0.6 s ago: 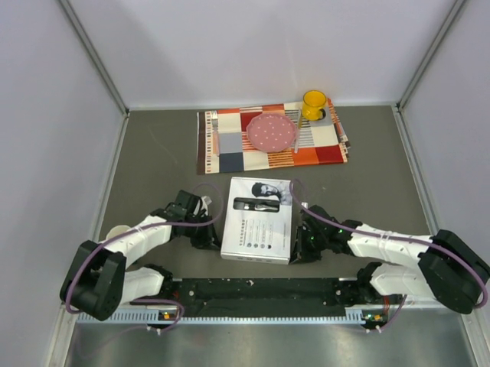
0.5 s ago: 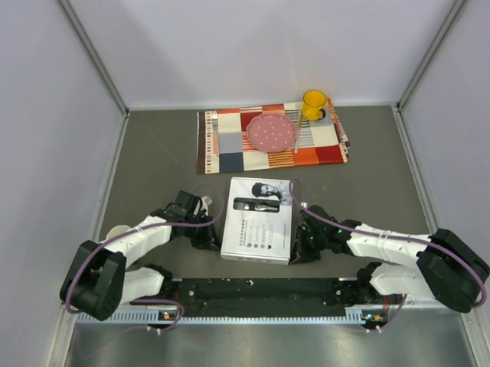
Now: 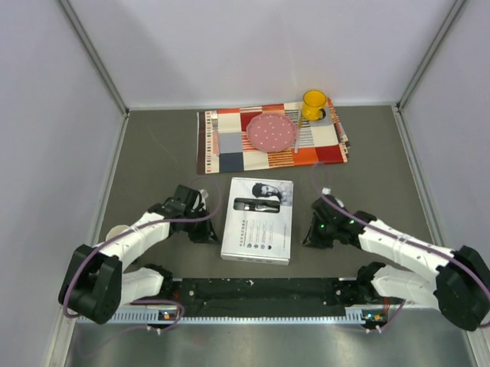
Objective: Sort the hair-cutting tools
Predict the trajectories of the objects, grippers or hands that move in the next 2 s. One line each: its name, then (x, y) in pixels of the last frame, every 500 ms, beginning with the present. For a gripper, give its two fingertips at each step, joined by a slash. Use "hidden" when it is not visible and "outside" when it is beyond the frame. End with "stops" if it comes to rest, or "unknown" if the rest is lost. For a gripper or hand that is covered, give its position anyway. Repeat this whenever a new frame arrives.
robot's left gripper: (218, 241)/(218, 241) (224, 223)/(224, 223) (227, 222)/(227, 222) (200, 200)/(216, 198) (175, 206)/(201, 207)
robot's right gripper: (305, 242)/(306, 243) (298, 207)/(299, 207) (292, 205)/(292, 206) (313, 185)/(332, 191) (351, 194)/(379, 203)

